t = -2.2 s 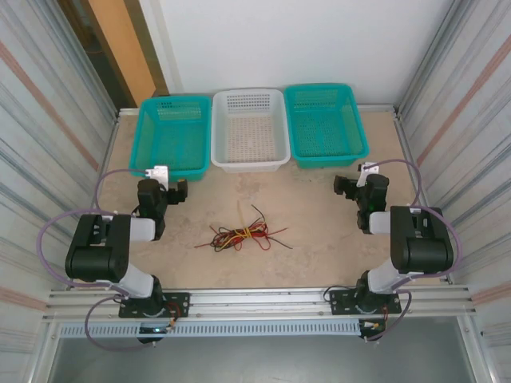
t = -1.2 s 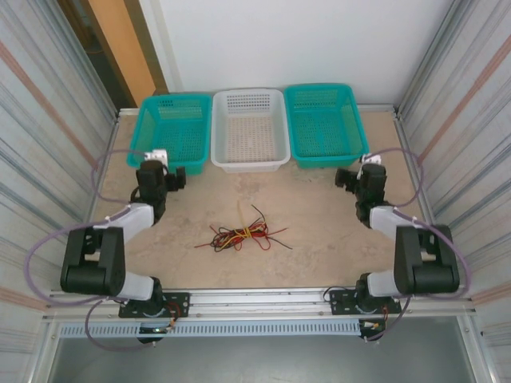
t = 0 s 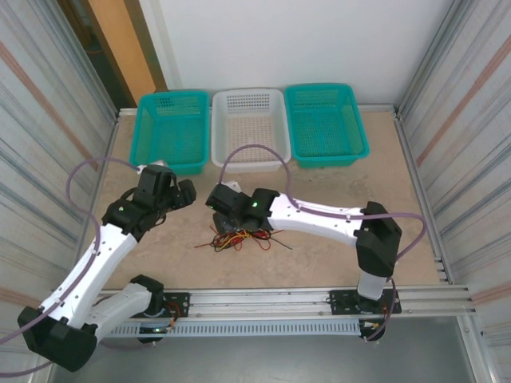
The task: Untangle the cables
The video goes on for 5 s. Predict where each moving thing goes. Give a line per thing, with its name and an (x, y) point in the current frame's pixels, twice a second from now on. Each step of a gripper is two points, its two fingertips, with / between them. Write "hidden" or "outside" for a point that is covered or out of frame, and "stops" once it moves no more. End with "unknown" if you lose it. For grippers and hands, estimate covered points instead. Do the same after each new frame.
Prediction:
yellow cable: (240, 230) (240, 227) (238, 219) (243, 207) (248, 196) (253, 185) (253, 184) (226, 145) (222, 132) (217, 132) (211, 132)
yellow cable: (239, 235) (239, 232) (240, 222) (244, 212) (248, 202) (252, 191) (252, 191) (238, 155) (233, 134) (230, 135) (225, 134)
red cable: (244, 237) (243, 233) (242, 223) (243, 215) (245, 207) (246, 199) (246, 197) (237, 149) (230, 130) (228, 130) (223, 129)
red cable: (252, 235) (252, 231) (252, 223) (252, 214) (252, 206) (252, 198) (252, 196) (241, 146) (232, 126) (230, 127) (226, 126)
black cable: (239, 234) (239, 230) (238, 220) (240, 212) (241, 204) (243, 195) (243, 195) (234, 150) (229, 132) (225, 134) (221, 134)
black cable: (249, 237) (250, 234) (253, 225) (252, 215) (251, 205) (251, 195) (251, 194) (240, 148) (232, 131) (228, 133) (224, 135)
robot's left gripper: (164, 196)/(189, 189) (164, 203)/(188, 194) (184, 192)/(208, 186) (208, 157)/(229, 165) (241, 171)/(253, 179) (253, 188)/(257, 189) (253, 186)/(254, 186) (227, 155)/(231, 157) (218, 141)/(222, 143) (216, 144)/(220, 146) (211, 144)/(215, 146)
robot's right gripper: (223, 221)/(240, 215) (232, 229)/(239, 226) (242, 212)/(242, 212) (261, 181)/(261, 181) (261, 176)/(261, 176) (259, 179)/(259, 179) (258, 178)/(260, 175) (265, 156)/(297, 152) (258, 159)/(272, 163) (243, 158)/(251, 161) (239, 152)/(242, 154)

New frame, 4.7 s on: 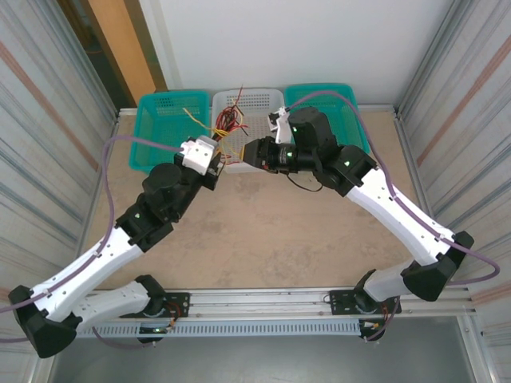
yellow cable: (215, 132) (208, 132) (204, 131) (208, 127) (224, 125) (238, 122) (247, 133) (258, 154) (265, 175) stops
yellow cable: (228, 136) (223, 134) (220, 134) (225, 131) (238, 130) (249, 125) (257, 139) (269, 167) (273, 187) (271, 185) (269, 182)
red cable: (227, 130) (221, 129) (218, 130) (224, 131) (238, 134) (250, 131) (258, 144) (268, 172) (267, 192) (270, 185) (269, 181)
red cable: (229, 127) (224, 126) (222, 127) (228, 129) (243, 130) (255, 127) (264, 140) (274, 168) (276, 189) (275, 182) (273, 179)
black cable: (224, 135) (219, 134) (216, 135) (221, 133) (233, 133) (244, 129) (252, 143) (261, 171) (263, 192) (264, 187) (263, 184)
black cable: (226, 134) (223, 135) (221, 135) (230, 133) (244, 134) (254, 131) (262, 142) (272, 164) (270, 189) (270, 184) (268, 181)
robot's left gripper: (214, 144)/(218, 146) (211, 144)/(214, 146) (207, 144)/(211, 145) (207, 140)/(210, 141) (233, 139)/(233, 140) (235, 138)/(235, 139) (257, 130)/(255, 131) (262, 165)/(261, 167) (265, 192)/(265, 194) (261, 189)/(262, 193) (258, 185)/(260, 189)
robot's right gripper: (241, 155)/(246, 156) (238, 154)/(243, 156) (234, 154)/(236, 154) (238, 155)/(238, 155) (256, 151)/(256, 152) (267, 138)/(267, 138) (280, 118)/(280, 118) (283, 85)/(283, 85) (296, 76)/(296, 76) (280, 125)/(290, 127) (281, 141)/(292, 143)

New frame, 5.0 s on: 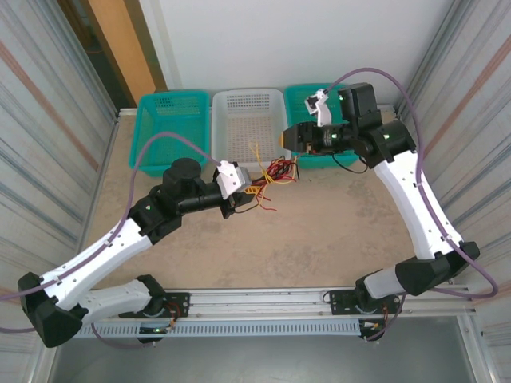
yellow cable: (264, 176) (266, 181) (267, 187) (266, 184) (262, 168) (259, 152) (260, 145) (263, 142) (266, 138) (249, 137) (240, 139)
yellow cable: (269, 182) (270, 187) (270, 191) (268, 188) (262, 172) (256, 156) (253, 147) (254, 142) (257, 144) (241, 145) (236, 147)
red cable: (269, 181) (271, 187) (272, 192) (270, 190) (262, 175) (255, 160) (252, 152) (253, 148) (255, 148) (239, 148) (234, 150)
red cable: (273, 179) (275, 184) (277, 189) (276, 186) (268, 170) (261, 155) (259, 146) (260, 143) (263, 143) (246, 144) (241, 146)
black cable: (263, 184) (265, 188) (268, 193) (267, 189) (259, 172) (252, 155) (249, 145) (249, 141) (254, 140) (237, 141) (232, 143)
black cable: (268, 181) (272, 187) (276, 193) (276, 191) (268, 176) (261, 160) (258, 153) (259, 151) (259, 150) (243, 151) (238, 152)
robot's left gripper: (259, 185)/(260, 189) (264, 199)/(265, 204) (261, 202)/(262, 206) (260, 199)/(261, 203) (255, 182)/(257, 186) (249, 151)/(250, 152) (248, 147)/(248, 146) (242, 141)/(242, 140) (250, 139)/(249, 139) (223, 138)/(223, 137) (227, 144)/(227, 143)
robot's right gripper: (280, 142)/(291, 143) (261, 141)/(271, 143) (254, 148)/(263, 151) (254, 154)/(257, 156) (256, 134)/(256, 135) (266, 147)/(266, 147) (308, 158)/(308, 158) (305, 157)/(305, 157) (282, 169)/(284, 170) (308, 148)/(325, 150) (273, 139)/(287, 140)

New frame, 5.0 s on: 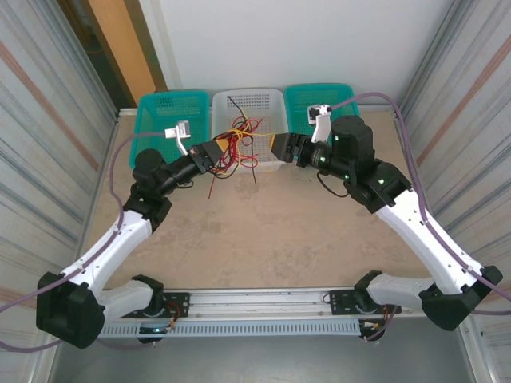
yellow cable: (240, 139) (241, 140) (265, 161) (272, 159) (268, 150) (257, 144) (279, 151) (291, 154) (285, 145) (266, 128) (286, 120)
yellow cable: (236, 147) (236, 147) (255, 164) (266, 173) (255, 154) (235, 143) (260, 164) (271, 167) (260, 149) (239, 128) (239, 142)
red cable: (234, 150) (236, 150) (255, 165) (267, 173) (257, 154) (240, 140) (265, 163) (275, 168) (263, 150) (241, 129) (243, 143)
red cable: (241, 146) (243, 146) (262, 163) (273, 169) (263, 150) (246, 136) (272, 160) (282, 165) (268, 146) (247, 125) (248, 140)
black cable: (232, 143) (233, 143) (252, 163) (261, 173) (251, 153) (235, 137) (258, 162) (266, 169) (255, 150) (237, 125) (238, 139)
black cable: (238, 152) (240, 152) (257, 166) (267, 174) (258, 156) (245, 142) (268, 165) (277, 170) (266, 154) (247, 133) (245, 143)
robot's left gripper: (227, 144)/(227, 143) (229, 144)/(230, 144) (252, 159)/(254, 160) (261, 180)/(262, 183) (250, 150)/(251, 153) (223, 138)/(225, 140) (251, 165)/(253, 167) (270, 184)/(270, 188) (254, 140)/(256, 143) (220, 115)/(223, 116) (228, 142)/(230, 144)
robot's right gripper: (273, 139)/(287, 141) (272, 133)/(278, 135) (263, 117)/(263, 117) (281, 101)/(281, 101) (277, 144)/(278, 144) (310, 143)/(310, 143) (300, 98)/(301, 98) (279, 69)/(279, 69) (267, 144)/(267, 144) (306, 157)/(306, 157) (346, 101)/(346, 101)

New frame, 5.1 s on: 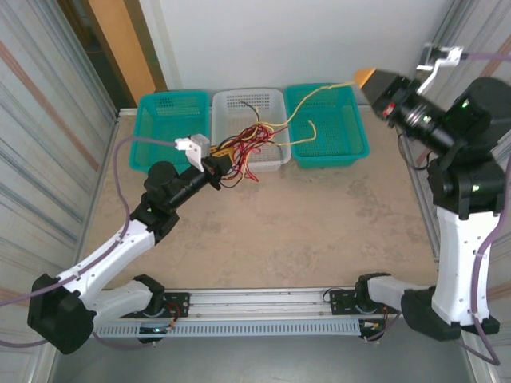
yellow cable: (292, 119) (347, 74) (332, 104) (295, 143) (252, 165) (243, 193) (218, 155) (195, 139) (177, 134) stops
yellow cable: (240, 146) (250, 188) (251, 218) (252, 225) stops
red cable: (244, 148) (250, 199) (252, 223) (252, 231) stops
red cable: (249, 144) (255, 198) (262, 221) (264, 228) stops
black cable: (239, 144) (240, 195) (246, 220) (245, 225) stops
black cable: (245, 146) (248, 193) (257, 220) (259, 228) stops
robot's left gripper: (230, 148)/(233, 150) (238, 193)/(240, 195) (245, 208)/(253, 212) (218, 168)/(240, 182) (243, 152)/(258, 174) (249, 162)/(250, 163) (213, 128)/(213, 128) (158, 82)/(170, 81) (150, 105)/(179, 98) (209, 187)/(226, 188) (212, 217)/(224, 216)
robot's right gripper: (361, 74)/(361, 74) (397, 49)/(397, 49) (391, 92)/(391, 92) (338, 120)/(338, 120) (270, 145)/(270, 145) (261, 143)/(261, 143) (307, 135)/(322, 140) (296, 167)/(309, 171) (293, 178)/(308, 182) (279, 201)/(296, 203) (252, 204)/(264, 203)

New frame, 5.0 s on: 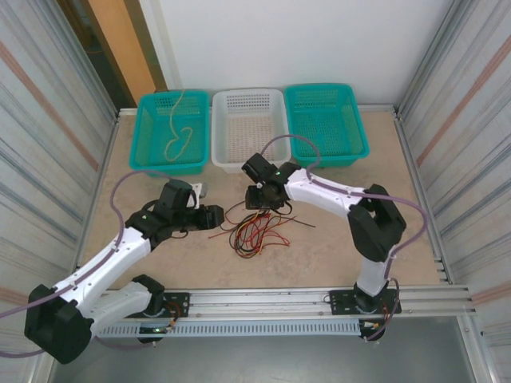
yellow cable: (252, 226) (252, 224) (256, 210) (264, 199) (265, 195) (254, 161) (248, 132) (225, 108) (201, 101) stops
red cable: (252, 231) (252, 231) (253, 226) (253, 228) (254, 229) (248, 219) (249, 217) stops
red cable: (264, 229) (264, 229) (265, 223) (266, 224) (266, 226) (258, 216) (259, 210) (263, 207) (263, 207) stops
black cable: (245, 225) (245, 225) (245, 223) (246, 225) (247, 226) (243, 221) (243, 217) (247, 210) stops
black cable: (259, 228) (259, 228) (259, 225) (259, 228) (259, 230) (254, 223) (251, 215) (256, 212) stops
robot's left gripper: (212, 217)/(224, 216) (215, 216)/(231, 214) (228, 188)/(243, 189) (245, 180)/(256, 190) (265, 190)/(265, 190) (250, 160)/(251, 160) (249, 135)/(250, 136) (224, 105)/(224, 105) (195, 93)/(196, 93) (201, 96)/(201, 96) (195, 86)/(196, 86)
robot's right gripper: (252, 204)/(264, 204) (256, 198)/(256, 198) (274, 163)/(274, 163) (282, 153)/(282, 153) (279, 143)/(279, 143) (273, 165)/(289, 171) (251, 184)/(270, 183) (284, 208)/(298, 210) (280, 206)/(298, 209) (253, 168)/(268, 170) (250, 197)/(254, 198)

